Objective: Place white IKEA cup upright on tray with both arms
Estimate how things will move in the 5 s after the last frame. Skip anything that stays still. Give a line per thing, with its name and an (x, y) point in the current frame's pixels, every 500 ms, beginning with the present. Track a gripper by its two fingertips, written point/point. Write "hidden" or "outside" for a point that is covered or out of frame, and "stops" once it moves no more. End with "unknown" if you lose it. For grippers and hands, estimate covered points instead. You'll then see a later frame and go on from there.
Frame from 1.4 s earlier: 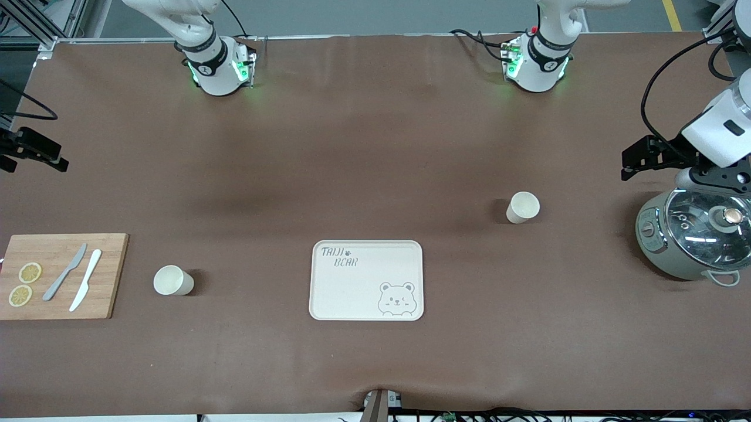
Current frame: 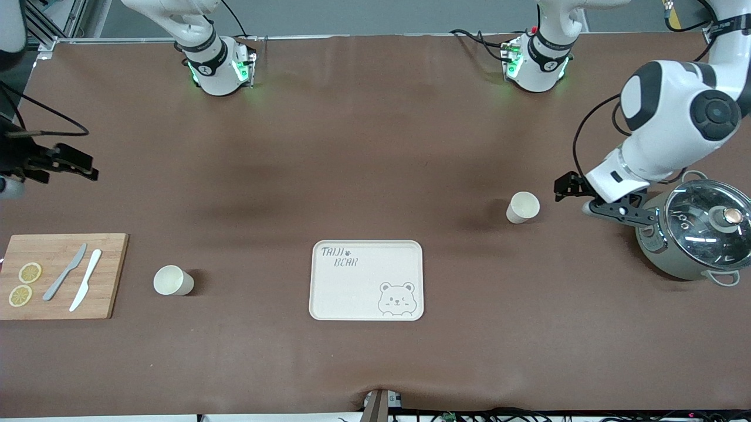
white cup: (174, 280) (174, 280) (174, 280) (174, 280) (174, 280) (177, 281) (187, 283) (217, 283) (263, 280) (302, 278) (315, 277)
white cup: (523, 207) (523, 207) (523, 207) (523, 207) (523, 207) (523, 210) (501, 220) (451, 243) (415, 260) (396, 268) (393, 268)
robot's left gripper: (558, 199)/(595, 207) (540, 195)/(574, 203) (531, 199)/(563, 207) (524, 209)/(555, 216) (520, 211)/(548, 218) (527, 214)/(533, 216) (517, 225)/(519, 226) (455, 246)/(456, 246) (431, 272)/(432, 272) (401, 274)/(403, 274) (397, 271)/(398, 271)
robot's right gripper: (51, 179)/(96, 176) (87, 216)/(128, 214) (127, 248)/(164, 248) (158, 267)/(190, 269) (172, 276)/(202, 278) (186, 278)/(194, 278) (188, 285)/(189, 285) (220, 282)/(222, 282) (270, 278)/(272, 277) (316, 278)/(317, 278) (338, 272)/(339, 271)

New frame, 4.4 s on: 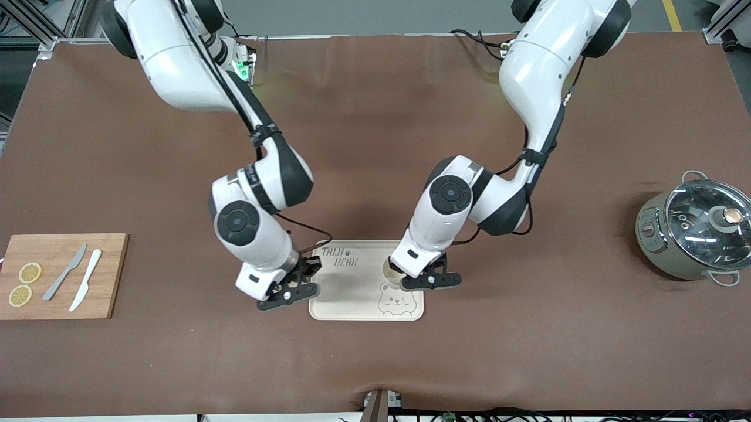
white cup: (299, 278) (312, 277) (325, 277) stops
robot's left gripper: (407, 274)/(408, 274) (397, 272)/(398, 272) (398, 271)/(399, 271) (390, 272)/(406, 270) (402, 278)/(435, 272) (457, 290)/(494, 287) (527, 292)/(565, 297) (573, 278)/(616, 284) (634, 232)/(681, 239) (624, 186)/(674, 194) (611, 149)/(664, 157)
robot's right gripper: (304, 279)/(306, 279) (335, 273)/(336, 273) (336, 274)/(346, 272) (322, 280)/(355, 273) (298, 288)/(333, 283) (238, 291)/(277, 291) (142, 295)/(182, 300) (86, 273)/(128, 279) (56, 245)/(100, 251) (37, 212)/(83, 218) (15, 190)/(63, 196)

